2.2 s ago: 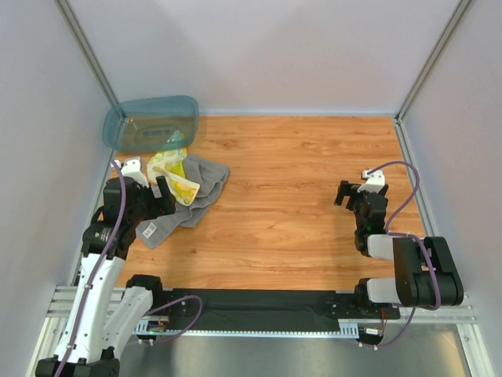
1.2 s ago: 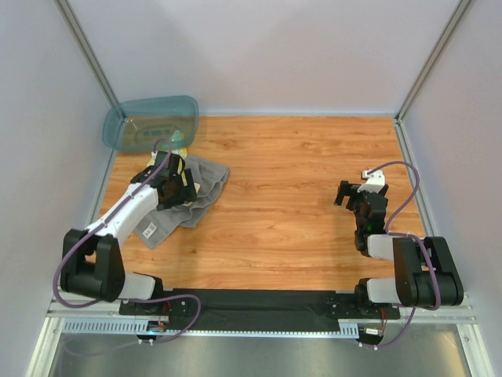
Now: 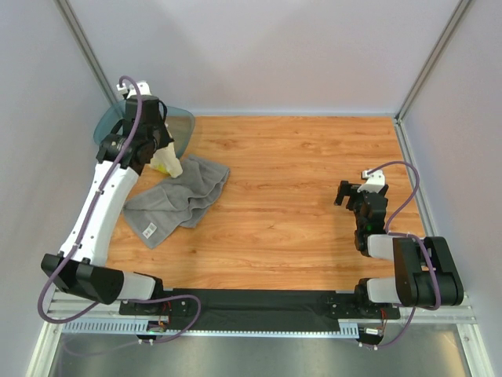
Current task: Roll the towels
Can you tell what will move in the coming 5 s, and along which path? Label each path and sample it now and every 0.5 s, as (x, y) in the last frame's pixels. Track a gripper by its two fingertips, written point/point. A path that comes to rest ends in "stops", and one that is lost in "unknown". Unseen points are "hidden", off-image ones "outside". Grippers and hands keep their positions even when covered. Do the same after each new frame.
yellow-green patterned towel: (165, 156) (227, 174) (250, 185) (256, 188) (250, 190) (242, 192) stops
gray towel: (177, 200) (177, 200) (177, 200) (172, 202) (159, 206) (149, 207) (149, 207) (148, 207) (147, 207) (145, 207) (143, 207)
robot's left gripper: (163, 136)/(163, 136) (262, 158)/(274, 161) (215, 175)/(241, 178) (187, 204)/(210, 198) (153, 215)/(163, 205) (126, 203)/(144, 184) (161, 181)/(187, 177) (170, 193)/(194, 191) (175, 179)/(195, 178) (176, 187)/(194, 185) (178, 186)/(196, 185)
robot's right gripper: (340, 186)/(366, 189) (340, 186)/(366, 189) (340, 186)/(366, 189) (340, 186)/(366, 189) (340, 186)/(366, 189) (340, 186)/(366, 189) (340, 186)/(366, 189) (340, 186)/(366, 189) (348, 165)/(376, 170) (330, 178)/(352, 187) (326, 183)/(347, 191)

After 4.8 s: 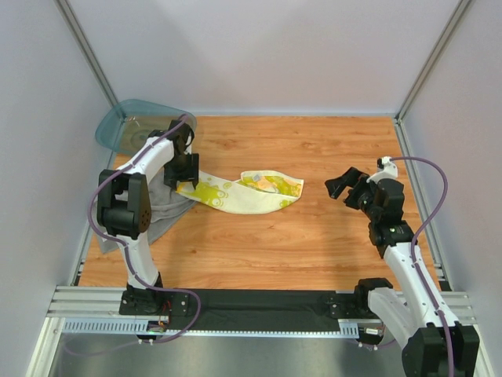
yellow-green patterned towel: (242, 192) (242, 192) (242, 192) (240, 191) (239, 195) (237, 196) (240, 196) (257, 200) (279, 215) (279, 206) (274, 198)
robot's left gripper: (178, 189)/(195, 188) (177, 183)/(196, 182) (191, 188)/(191, 188) (191, 183)/(191, 183) (187, 194)/(187, 194) (184, 193)/(184, 193) (183, 191)/(183, 191) (197, 193)/(197, 193) (206, 195)/(206, 195) (207, 178)/(225, 173) (194, 198)/(214, 193)
robot's right gripper: (327, 182)/(348, 190) (325, 184)/(346, 192) (325, 187)/(345, 194) (308, 191)/(324, 197) (293, 183)/(305, 188) (295, 186)/(296, 186) (295, 191)/(295, 191) (320, 186)/(320, 186) (366, 194)/(366, 194) (334, 161)/(347, 169) (340, 190)/(360, 203)

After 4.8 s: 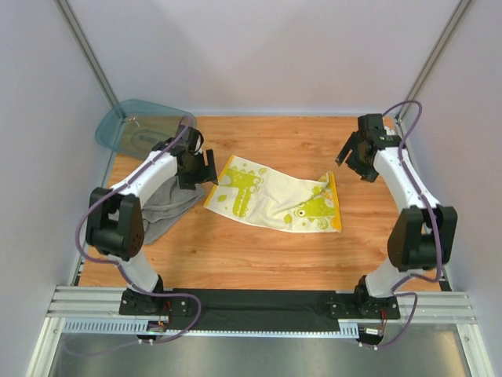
yellow-green patterned towel: (274, 198) (274, 198) (273, 198) (276, 198) (282, 198) (283, 198) (284, 199) (285, 199) (284, 200) (276, 207) (271, 210)
robot's left gripper: (197, 188)/(217, 183) (202, 203)/(219, 198) (204, 199)/(221, 194) (199, 202)/(217, 197) (207, 209)/(224, 205) (204, 220)/(220, 216) (203, 220)/(219, 216) (209, 214)/(219, 212) (218, 211)/(218, 211) (201, 229)/(201, 229) (198, 230)/(198, 230)
robot's right gripper: (342, 165)/(362, 177) (331, 210)/(346, 219) (333, 224)/(345, 231) (337, 229)/(337, 229) (350, 228)/(350, 228) (347, 228)/(347, 228) (347, 228)/(347, 228) (348, 229)/(348, 229) (349, 229)/(349, 229) (346, 230)/(346, 230) (341, 227)/(341, 227)

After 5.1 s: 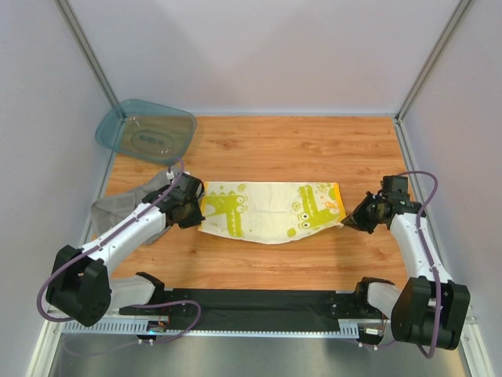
yellow-green patterned towel: (271, 210) (271, 200) (273, 196) stops
robot's left gripper: (199, 223)/(199, 223) (202, 200)/(202, 200) (202, 188)/(202, 188) (203, 186)/(203, 186) (185, 182)/(204, 175) (199, 193)/(213, 190) (204, 206)/(215, 204) (204, 206)/(214, 203) (199, 205)/(209, 202) (171, 158)/(195, 156) (154, 148)/(183, 145)
robot's right gripper: (343, 222)/(343, 222) (345, 200)/(345, 200) (344, 190)/(344, 190) (341, 185)/(342, 187) (340, 171)/(353, 183) (319, 185)/(320, 185) (321, 200)/(321, 200) (334, 207)/(334, 207) (350, 201)/(353, 204) (342, 179)/(366, 191) (344, 197)/(357, 209)

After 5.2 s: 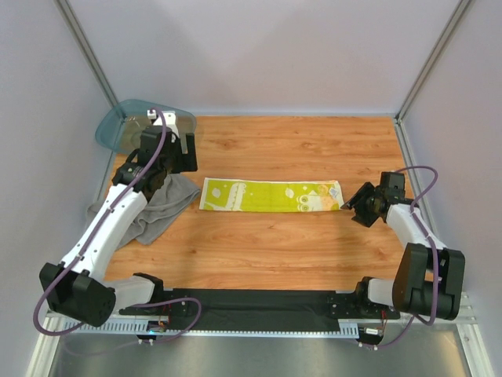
robot's left gripper: (165, 159)/(193, 158) (161, 163)/(188, 162) (161, 163)/(188, 162) (161, 164)/(188, 163) (161, 165)/(187, 164) (161, 175)/(187, 174) (157, 176)/(183, 174) stops
robot's right gripper: (343, 207)/(352, 217) (341, 205)/(349, 214) (341, 200)/(347, 207) (339, 201)/(343, 205) (356, 208)/(356, 208) (347, 183)/(347, 183) (294, 171)/(294, 171) (269, 173)/(269, 173) (255, 180)/(255, 180) (241, 195)/(241, 195) (224, 200)/(240, 198)

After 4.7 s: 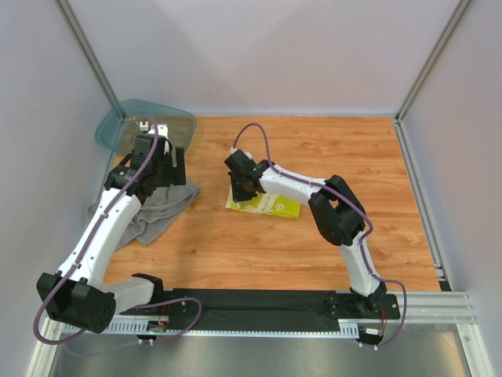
yellow-green patterned towel: (264, 197) (264, 196) (264, 196) (264, 196) (264, 196) (264, 196) (262, 196) (256, 195) stops
robot's left gripper: (154, 177)/(181, 176) (156, 178)/(182, 177) (185, 183)/(208, 184) (232, 173)/(247, 175) (239, 183)/(251, 185) (242, 190)/(248, 191) (241, 191)/(242, 191) (233, 188)/(234, 188) (228, 183)/(231, 183) (219, 188)/(222, 188) (223, 196)/(233, 196)
robot's right gripper: (238, 199)/(239, 199) (224, 195)/(241, 194) (292, 198)/(305, 200) (300, 210)/(310, 212) (300, 212)/(309, 214) (299, 210)/(307, 211) (297, 208)/(305, 210) (295, 206)/(303, 207) (295, 206)/(303, 207) (293, 206)/(300, 207) (276, 177)/(280, 178)

